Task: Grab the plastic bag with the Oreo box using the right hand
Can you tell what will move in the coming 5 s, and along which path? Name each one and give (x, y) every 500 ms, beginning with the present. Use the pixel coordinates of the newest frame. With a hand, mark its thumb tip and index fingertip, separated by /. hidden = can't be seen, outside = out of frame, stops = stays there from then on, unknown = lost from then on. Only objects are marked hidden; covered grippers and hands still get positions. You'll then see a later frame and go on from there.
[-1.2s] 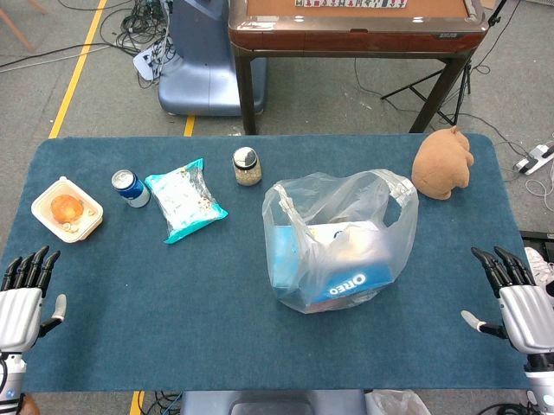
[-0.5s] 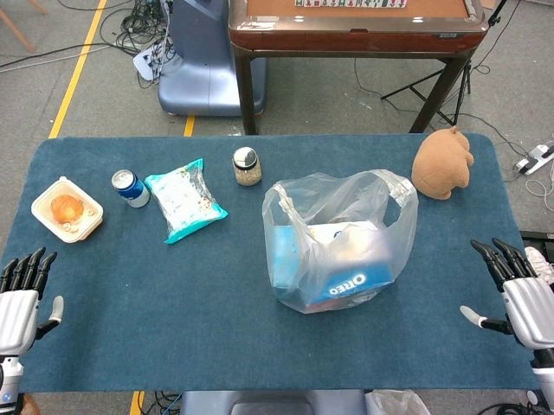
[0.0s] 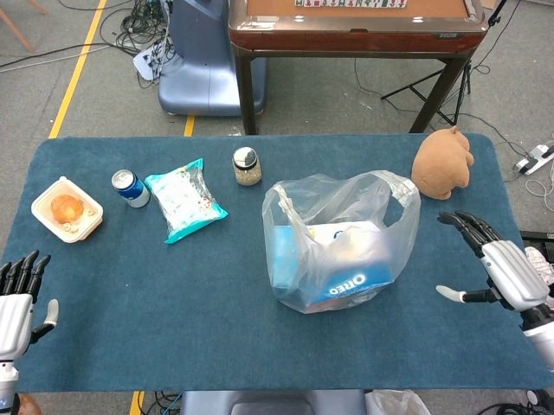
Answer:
clear plastic bag with Oreo box: (338, 243) (339, 245) (332, 242) (327, 244) (326, 247) (326, 256) (322, 258) (322, 256) (321, 255) (323, 254) (321, 246)
left robot hand: (54, 300)/(49, 256) (51, 301)/(47, 257) (50, 301)/(45, 257) (46, 303)/(41, 258) (45, 303)/(41, 258) (43, 304)/(37, 258) stops
right robot hand: (436, 288)/(438, 219) (409, 274)/(403, 203) (378, 278)/(362, 206) (351, 289)/(331, 222) (342, 291)/(314, 230) (314, 301)/(278, 242) (302, 301)/(264, 246) (298, 281)/(263, 243) (287, 257)/(257, 249) (295, 228)/(284, 243) (296, 195)/(294, 202)

